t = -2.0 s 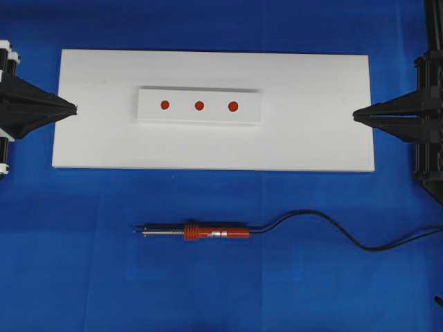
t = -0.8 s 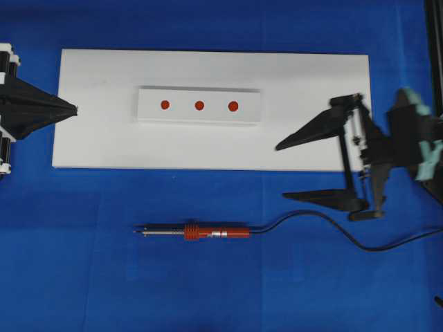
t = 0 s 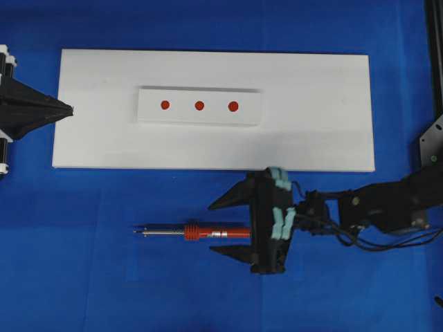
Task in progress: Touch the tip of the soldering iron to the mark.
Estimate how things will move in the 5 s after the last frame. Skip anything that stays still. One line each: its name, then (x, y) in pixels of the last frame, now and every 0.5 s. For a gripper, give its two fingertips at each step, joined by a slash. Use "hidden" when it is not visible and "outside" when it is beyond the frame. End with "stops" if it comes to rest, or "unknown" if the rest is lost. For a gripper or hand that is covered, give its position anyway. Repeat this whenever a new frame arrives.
red-handled soldering iron: (192, 232) (192, 233) (193, 234) (197, 234) (201, 218) (208, 168) (216, 112) (225, 88) (239, 88) stops
robot's right gripper: (215, 249)/(217, 206) (203, 258)/(208, 220) (206, 241)/(207, 235) (209, 240)/(209, 234) (222, 231)/(222, 224) (223, 173)/(223, 167) (231, 96)/(232, 90) (240, 92)/(241, 86) (255, 94)/(255, 88) stops

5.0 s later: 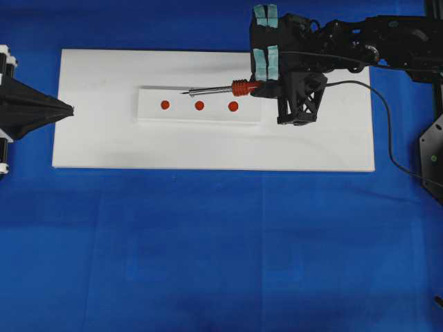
red-handled soldering iron: (239, 88) (230, 94) (219, 101) (219, 100) (219, 100) (219, 100) (219, 98) (218, 83) (229, 83) (257, 85) (266, 86)
robot's right gripper: (255, 94)/(255, 88) (241, 100)/(241, 95) (232, 106)/(232, 100) (231, 104)/(232, 99) (232, 105)/(232, 99) (232, 105)/(232, 100) (232, 106)/(233, 100) (233, 88)/(234, 82) (240, 88)/(240, 82) (274, 90)/(275, 85) (283, 93)/(283, 87)

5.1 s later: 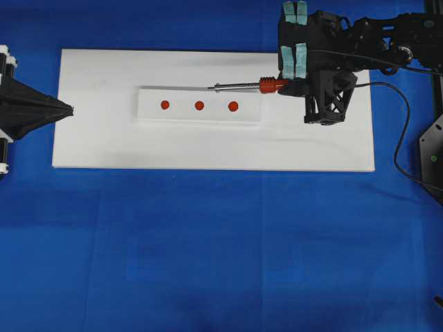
red-handled soldering iron: (267, 86) (267, 86) (261, 93) (255, 102) (253, 104) (253, 103) (253, 98) (253, 90) (253, 82) (254, 77) (276, 77)
robot's right gripper: (282, 92)/(283, 86) (282, 92)/(283, 86) (276, 98)/(277, 92) (268, 109)/(268, 103) (267, 110)/(267, 105) (267, 109)/(268, 104) (268, 110)/(268, 104) (268, 110)/(269, 104) (269, 88)/(269, 81) (271, 82)/(271, 76) (291, 85)/(291, 79)

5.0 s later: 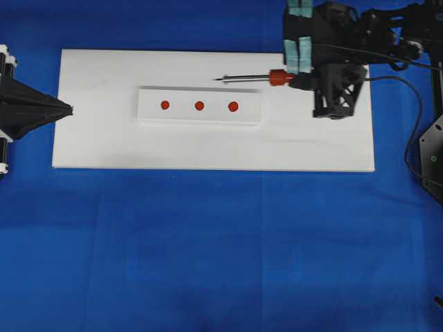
red-handled soldering iron: (277, 77) (303, 82) (302, 83) (300, 86) (297, 89) (293, 97) (289, 104) (288, 104) (288, 104) (288, 104) (293, 90)
robot's right gripper: (292, 85)/(292, 79) (320, 90)/(321, 84) (319, 91)/(320, 85) (319, 91)/(320, 85) (314, 95)/(314, 89) (306, 107)/(306, 102) (303, 111)/(304, 105) (303, 111)/(303, 106) (303, 112)/(304, 106) (303, 112)/(303, 106) (308, 97)/(309, 92)

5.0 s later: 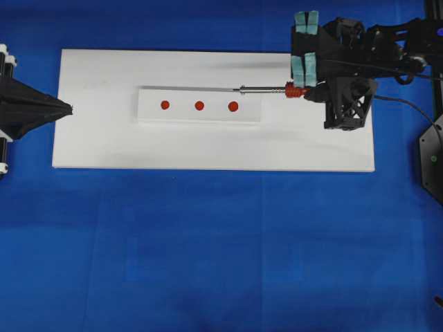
red-handled soldering iron: (293, 90) (295, 85) (297, 108) (296, 170) (268, 207) (215, 210) (185, 215) (184, 229) (185, 234) stops
robot's right gripper: (308, 98)/(309, 92) (312, 91)/(313, 85) (314, 111)/(315, 105) (318, 189)/(319, 182) (302, 212)/(303, 206) (226, 217)/(227, 210) (205, 216)/(207, 209) (197, 237)/(197, 231) (196, 239)/(197, 234) (195, 259)/(201, 213) (198, 258)/(204, 211)

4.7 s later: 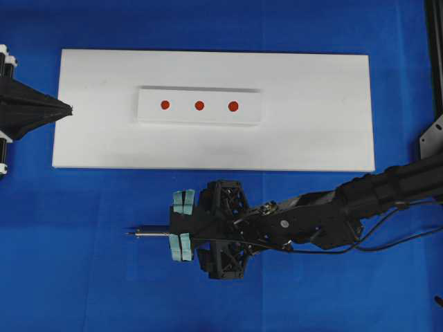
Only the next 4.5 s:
robot's right gripper: (196, 256)/(202, 213) (204, 251)/(212, 201) (193, 183)/(206, 136) (204, 129)/(219, 84) (279, 119)/(291, 71) (346, 128)/(352, 82) (347, 131)/(354, 86) stops

